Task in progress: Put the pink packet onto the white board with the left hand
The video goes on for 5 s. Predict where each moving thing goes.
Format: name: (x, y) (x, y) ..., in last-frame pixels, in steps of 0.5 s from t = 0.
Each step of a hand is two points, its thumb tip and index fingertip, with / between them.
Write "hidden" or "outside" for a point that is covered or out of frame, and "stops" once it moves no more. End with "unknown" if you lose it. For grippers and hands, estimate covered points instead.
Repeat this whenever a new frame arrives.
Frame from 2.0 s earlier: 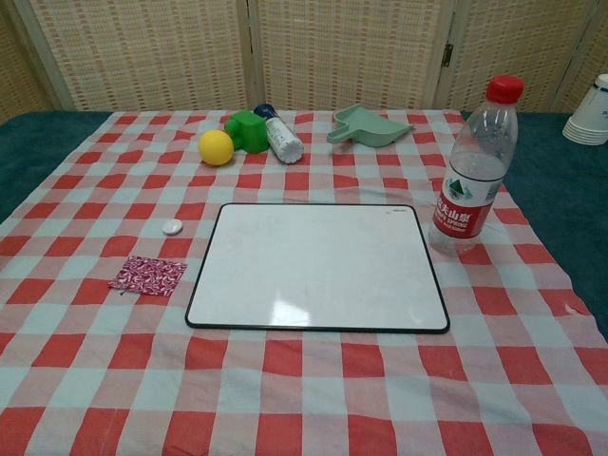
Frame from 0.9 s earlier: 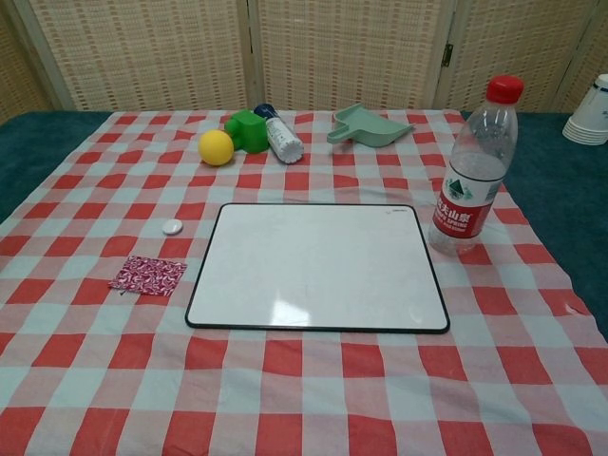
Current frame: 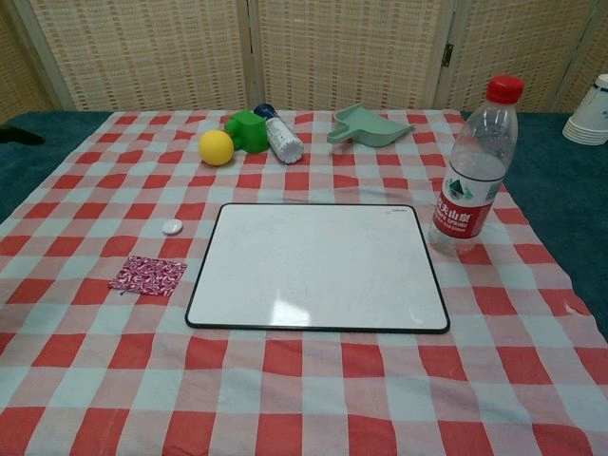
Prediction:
pink patterned packet: (148, 276) (148, 276) (148, 276) (148, 276) (148, 276) (148, 276) (148, 276) (148, 276) (147, 278) (151, 275) (210, 247)
left robot hand: (0, 226)/(44, 142) (10, 263)/(73, 179) (51, 289)/(114, 221) (82, 297)/(138, 236) (107, 297)/(158, 238) (122, 296)/(168, 241) (124, 295)/(163, 250) (126, 298)/(163, 254) (129, 298)/(157, 261) (131, 291)/(159, 256) (188, 264)/(217, 228)

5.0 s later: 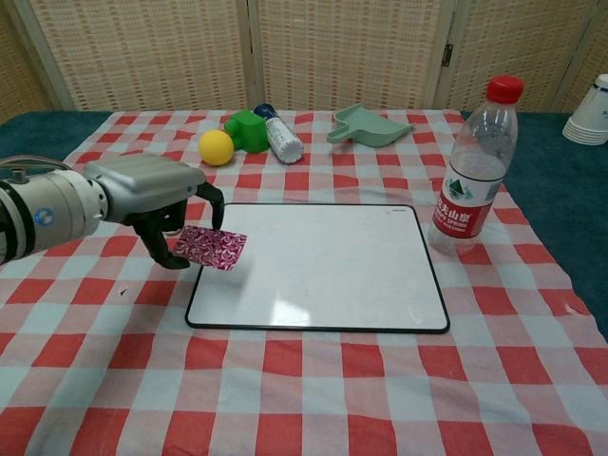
pink patterned packet: (210, 247) (288, 253) (296, 243) (293, 256) stops
white round magnet: (172, 227) hidden hidden hidden (172, 227) (172, 227) (172, 227) (172, 227) (172, 227) (172, 227) (179, 217)
left robot hand: (188, 264)/(217, 228) (268, 269)/(293, 234) (278, 258)/(300, 226) (275, 253)/(307, 199) (186, 227)/(204, 197) (178, 232)/(194, 202) (169, 237)/(184, 210) (169, 238)/(182, 213) (168, 237)/(177, 219) (168, 237)/(176, 220) (174, 227)/(181, 208)

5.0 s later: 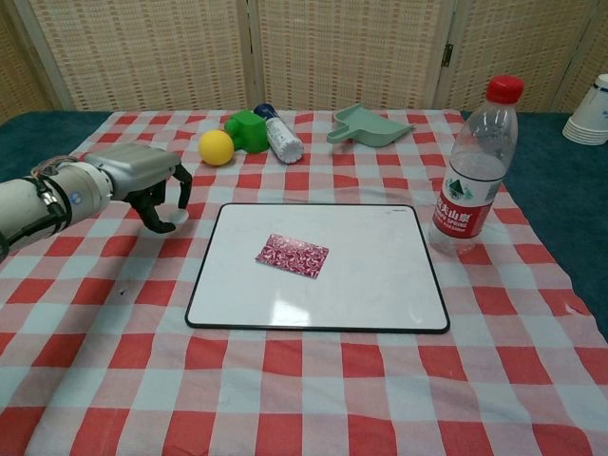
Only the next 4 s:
white round magnet: (179, 217) (254, 231) (282, 246) (296, 242) (301, 245) (300, 247) stops
left robot hand: (174, 227)/(181, 208) (248, 241)/(257, 221) (277, 258)/(285, 237) (292, 255)/(298, 233) (296, 256)/(303, 235) (295, 256)/(302, 233) (256, 244)/(266, 217) (168, 214)/(180, 179) outside

